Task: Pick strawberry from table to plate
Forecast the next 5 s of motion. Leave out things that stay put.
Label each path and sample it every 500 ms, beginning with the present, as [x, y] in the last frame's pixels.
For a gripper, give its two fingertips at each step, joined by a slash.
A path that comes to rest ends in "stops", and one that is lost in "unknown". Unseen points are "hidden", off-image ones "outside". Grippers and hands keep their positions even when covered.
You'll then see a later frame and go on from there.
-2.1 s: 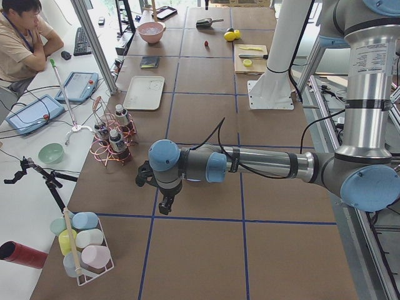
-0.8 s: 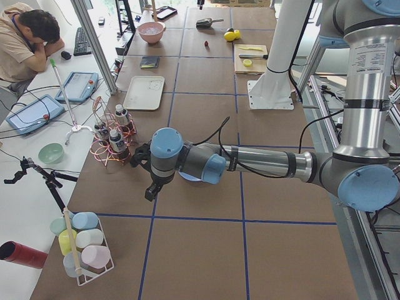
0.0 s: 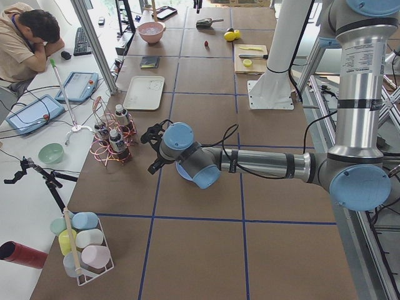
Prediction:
blue plate: [195, 166] [195, 165] [195, 164] [194, 156] [192, 142] [190, 128] [189, 101] [193, 94] [197, 93] [201, 92] [202, 91]
robot's left gripper: [155, 170]/[170, 155] [173, 182]/[180, 167] [185, 181]/[188, 171] [189, 183]/[191, 175] [190, 176]/[190, 175] [186, 143]/[186, 143] [183, 113]/[183, 113] [193, 101]/[194, 101] [197, 102]/[197, 102] [194, 102]/[197, 94] [169, 111]/[179, 100]

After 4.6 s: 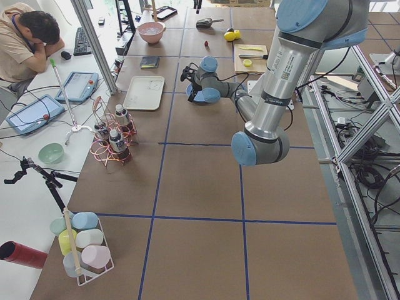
red strawberry: [206, 44] [206, 44] [206, 44] [206, 44] [206, 44] [206, 44] [206, 44] [206, 44] [203, 57] [199, 71] [201, 81]
robot's left gripper: [190, 102]/[195, 91] [160, 123]/[171, 111] [147, 183]/[159, 166] [171, 222]/[180, 201] [175, 227]/[183, 205] stops
robot's right gripper: [197, 17]/[195, 13] [193, 15]/[190, 11] [193, 19]/[190, 15] [198, 29]/[195, 25] [205, 40]/[202, 35] [206, 48]/[204, 42] [207, 49]/[205, 45] [207, 49]/[206, 47] [199, 55]/[198, 53] [198, 72]/[198, 70] [202, 91]/[202, 88]

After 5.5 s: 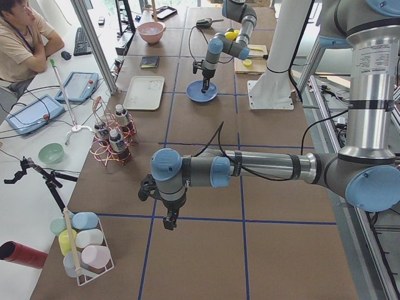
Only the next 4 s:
robot's left gripper: [174, 225]/[182, 203] [174, 225]/[182, 203] [174, 226]/[183, 203] [174, 225]/[182, 203] [175, 224]/[183, 202] [176, 217]/[184, 195] stops
robot's right gripper: [203, 94]/[203, 91] [203, 94]/[202, 91] [201, 93]/[200, 85] [188, 72]/[187, 66] [184, 42]/[181, 36] [190, 15]/[187, 9] [200, 8]/[198, 2] stops

